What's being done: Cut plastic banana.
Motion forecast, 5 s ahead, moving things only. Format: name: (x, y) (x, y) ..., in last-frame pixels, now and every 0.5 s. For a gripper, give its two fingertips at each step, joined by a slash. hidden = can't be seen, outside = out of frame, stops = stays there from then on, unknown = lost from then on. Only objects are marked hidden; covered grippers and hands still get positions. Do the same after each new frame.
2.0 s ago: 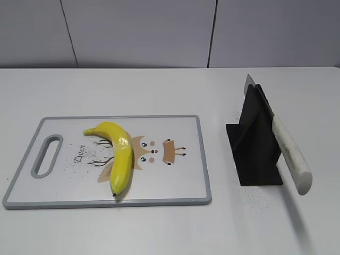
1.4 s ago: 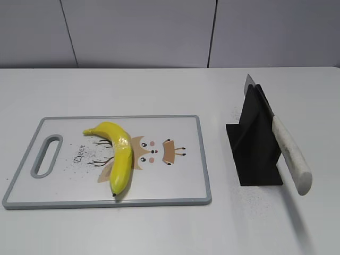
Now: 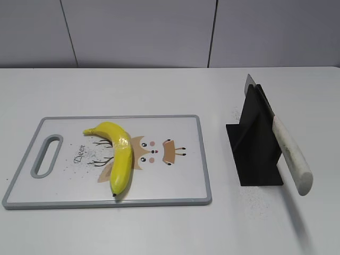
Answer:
knife with white handle: (277, 131) (277, 131) (277, 131) (282, 127) (298, 97) (308, 51) (289, 33) (210, 36) (152, 50) (127, 59) (122, 63)
robot's left gripper: outside outside outside outside outside outside outside outside (37, 8)/(36, 40) (62, 46)/(60, 71) (63, 61)/(64, 65)
robot's right gripper: outside (300, 142)/(337, 137) (269, 164)/(297, 162) (276, 165)/(287, 165) (305, 128)/(316, 129) (331, 82)/outside (328, 67)/(338, 65) (247, 52)/(251, 48) (190, 62)/(192, 56) (173, 62)/(173, 56) (173, 61)/(173, 55)

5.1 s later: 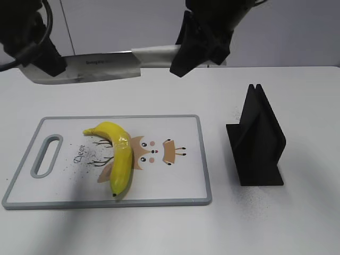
knife with white handle: (121, 64) (130, 121) (132, 133) (128, 109) (123, 75) (134, 77) (167, 70) (220, 57) (273, 70) (281, 82) (281, 94)
robot's left gripper: (63, 64)/(64, 68) (82, 124)/(84, 129) (85, 143)/(87, 148) (77, 104)/(79, 109) (68, 76)/(69, 81) (57, 57)/(71, 78) outside/(9, 51) outside outside outside outside
robot's right gripper: (173, 68)/(173, 62) (176, 129)/(177, 123) (177, 151)/(178, 145) (176, 108)/(177, 102) (176, 80)/(177, 74) (181, 83)/(181, 76) (194, 80)/(199, 76) (237, 55)/(246, 54) (275, 91)/(286, 92) (282, 100)/(293, 101) (281, 117)/(292, 118)

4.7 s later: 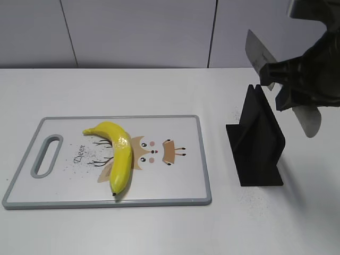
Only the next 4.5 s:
knife with white handle: (283, 83) (280, 100) (278, 118) (277, 121) (275, 123) stops
robot's right gripper: (281, 103)/(292, 104) (278, 119)/(289, 120) (278, 140)/(289, 141) (260, 142)/(302, 143) (282, 112)/(316, 92) outside outside outside outside unknown

